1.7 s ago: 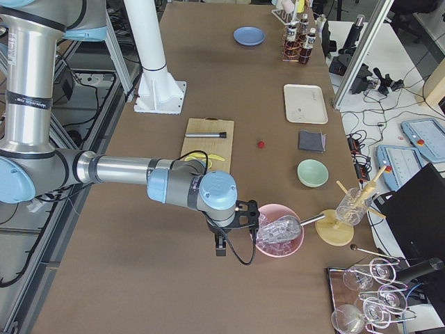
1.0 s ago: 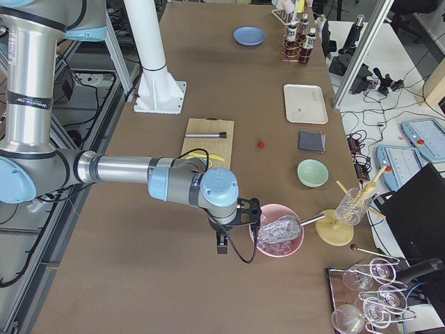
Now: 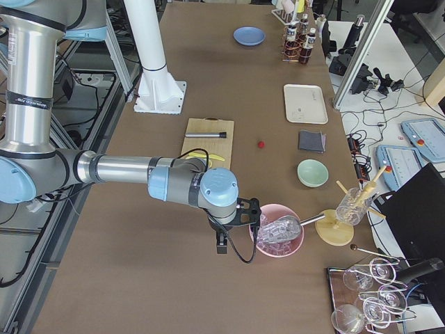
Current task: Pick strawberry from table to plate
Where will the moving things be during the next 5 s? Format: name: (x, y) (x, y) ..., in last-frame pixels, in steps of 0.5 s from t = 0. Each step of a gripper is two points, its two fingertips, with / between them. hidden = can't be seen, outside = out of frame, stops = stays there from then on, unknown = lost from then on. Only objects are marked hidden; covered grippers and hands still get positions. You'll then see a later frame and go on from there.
left gripper: (222, 253)/(222, 248) (222, 253)/(222, 247) (222, 252)/(222, 246) (222, 251)/(222, 246) (224, 249)/(224, 244) (225, 247)/(225, 242) (225, 246)/(225, 240) (226, 245)/(226, 239) (233, 236)/(233, 231) (243, 224)/(242, 219) (250, 215)/(249, 210)
right gripper: outside outside outside outside outside outside (250, 16)/(250, 14) (248, 24)/(248, 22) (247, 28)/(247, 26) stops

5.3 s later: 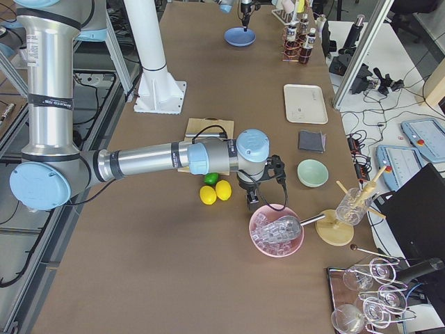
blue plate: (239, 37) (245, 37) (248, 39) (248, 55) (248, 71) (242, 84) (235, 96) (233, 98) stops
left gripper: (254, 209)/(253, 205) (261, 202)/(260, 197) (266, 184)/(266, 179) (265, 169)/(264, 165) (263, 155)/(263, 150) (260, 150)/(260, 146) stops
right gripper: (245, 31)/(245, 29) (248, 30)/(248, 28) (249, 32)/(249, 30) (248, 48)/(248, 46) (247, 64)/(247, 62) (242, 75)/(242, 73) (235, 86)/(235, 84) (236, 87)/(236, 85) (237, 87)/(237, 84) (240, 82)/(240, 79) (244, 76)/(244, 73)

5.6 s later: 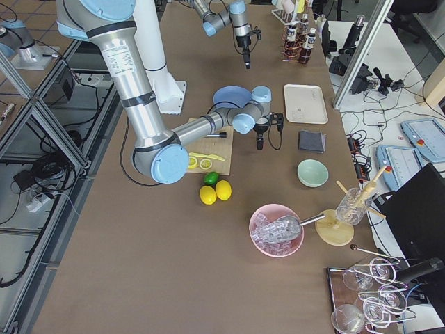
left gripper: (260, 150)/(260, 144) (261, 150)/(261, 144) (262, 148)/(262, 143) (262, 140)/(262, 136) (259, 127)/(259, 123) (255, 115)/(255, 112) (245, 109)/(245, 105) (236, 102)/(236, 99) (234, 102)/(234, 98) (232, 102)/(232, 98) (240, 102)/(240, 99)
right gripper: (248, 69)/(248, 66) (248, 69)/(248, 66) (248, 69)/(248, 66) (250, 63)/(250, 60) (252, 52)/(252, 49) (254, 41)/(254, 38) (253, 30)/(253, 28) (251, 20)/(251, 18) (250, 19)/(250, 17) stops

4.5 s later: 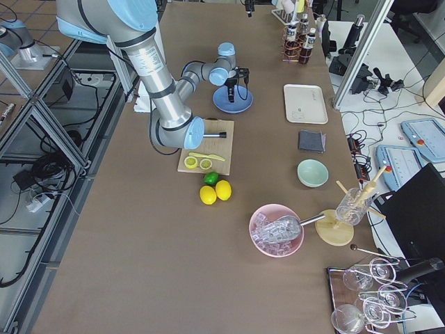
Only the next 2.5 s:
left gripper: (232, 102)/(232, 98) (240, 102)/(240, 99) (249, 120)/(249, 116) (259, 150)/(259, 145) (260, 191)/(260, 186) (257, 238)/(257, 233)

